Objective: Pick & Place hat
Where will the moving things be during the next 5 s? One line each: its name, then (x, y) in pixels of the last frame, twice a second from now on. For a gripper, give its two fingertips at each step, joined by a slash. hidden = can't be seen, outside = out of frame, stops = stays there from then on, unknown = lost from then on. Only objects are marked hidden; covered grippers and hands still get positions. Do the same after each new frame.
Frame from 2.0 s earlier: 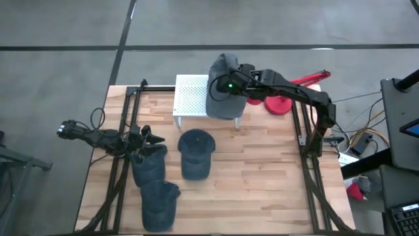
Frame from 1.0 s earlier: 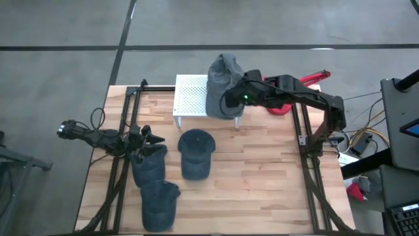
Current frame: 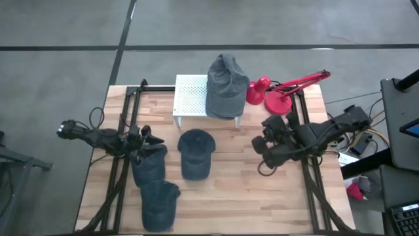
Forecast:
robot's left gripper: (164, 142)/(161, 150) (167, 141)/(165, 149) (171, 147)/(172, 155) (162, 155)/(168, 159) (163, 155)/(169, 160) (164, 156)/(170, 160) (161, 158)/(168, 161) (148, 159)/(157, 159) (144, 166)/(153, 166) (150, 170)/(158, 170) (156, 167)/(156, 167)
robot's right gripper: (261, 124)/(262, 123) (270, 125)/(270, 125) (268, 127)/(268, 127) (267, 130)/(267, 130) (271, 128)/(271, 128) (268, 144)/(268, 144) (276, 141)/(276, 141) stops

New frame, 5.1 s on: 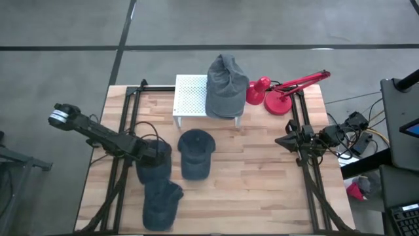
dark blue cap: (154, 163) (160, 151) (165, 139) (170, 116) (176, 95) (182, 90) (187, 93) (189, 94) (189, 96) stops
robot's left gripper: (156, 166)/(157, 166) (160, 156)/(161, 156) (163, 143)/(164, 143) (162, 115)/(163, 115) (171, 92)/(172, 92) (181, 89)/(182, 89) (188, 91)/(189, 91) (191, 93)/(192, 93) (191, 94)/(194, 94) (189, 93)/(196, 93) (187, 91)/(194, 91)

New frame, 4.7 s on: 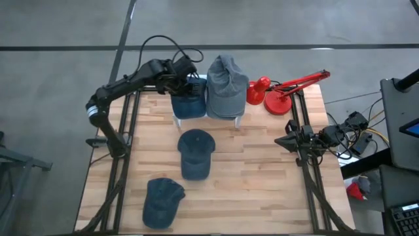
robot's left gripper: (188, 92)/(195, 93) (188, 91)/(195, 91) (189, 88)/(196, 90) (187, 136)/(194, 139) (168, 173)/(176, 175) (164, 186)/(172, 188) (162, 197)/(170, 200) (157, 199)/(165, 202) (156, 197)/(164, 200) (161, 200)/(168, 203) (165, 200)/(165, 200)

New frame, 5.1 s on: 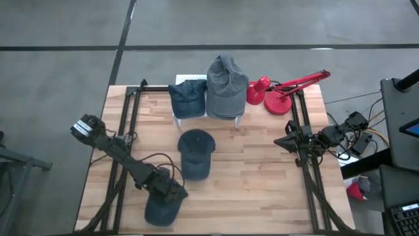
dark blue cap: (165, 201) (174, 190) (183, 179) (187, 155) (186, 121) (188, 107) (190, 92) (190, 86) stops
robot's left gripper: (166, 200)/(166, 200) (166, 204)/(166, 204) (176, 185)/(176, 185) (179, 150)/(179, 150) (171, 103)/(171, 103) (178, 83)/(178, 83) (182, 77)/(182, 77) (185, 78)/(185, 78) (186, 82)/(186, 82) (184, 80)/(184, 80) (178, 80)/(178, 80)

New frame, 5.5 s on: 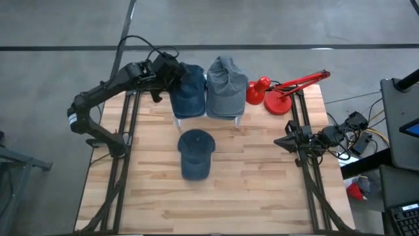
robot's left gripper: (183, 81)/(183, 81) (188, 86)/(188, 86) (188, 86)/(189, 86) (188, 85)/(193, 80) (181, 78)/(186, 73) (190, 104)/(195, 100) (192, 143)/(199, 140) (193, 160)/(200, 159) (188, 164)/(196, 163) (188, 165)/(196, 163) (191, 161)/(198, 158)

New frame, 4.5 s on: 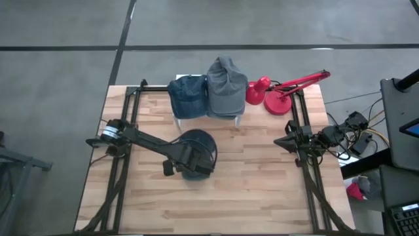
dark blue cap: (196, 154) (196, 154) (197, 153) (197, 153) (199, 156) (199, 165) (202, 167) (210, 144) (205, 114) (193, 88) (192, 81)
robot's left gripper: (188, 165)/(196, 163) (191, 161)/(198, 158) (193, 161)/(200, 158) (196, 158)/(197, 158) (200, 164)/(200, 164) (199, 171)/(199, 171) (195, 161)/(195, 161) (199, 137)/(199, 137) (188, 105)/(188, 105) (171, 84)/(171, 84) (177, 77)/(177, 77)

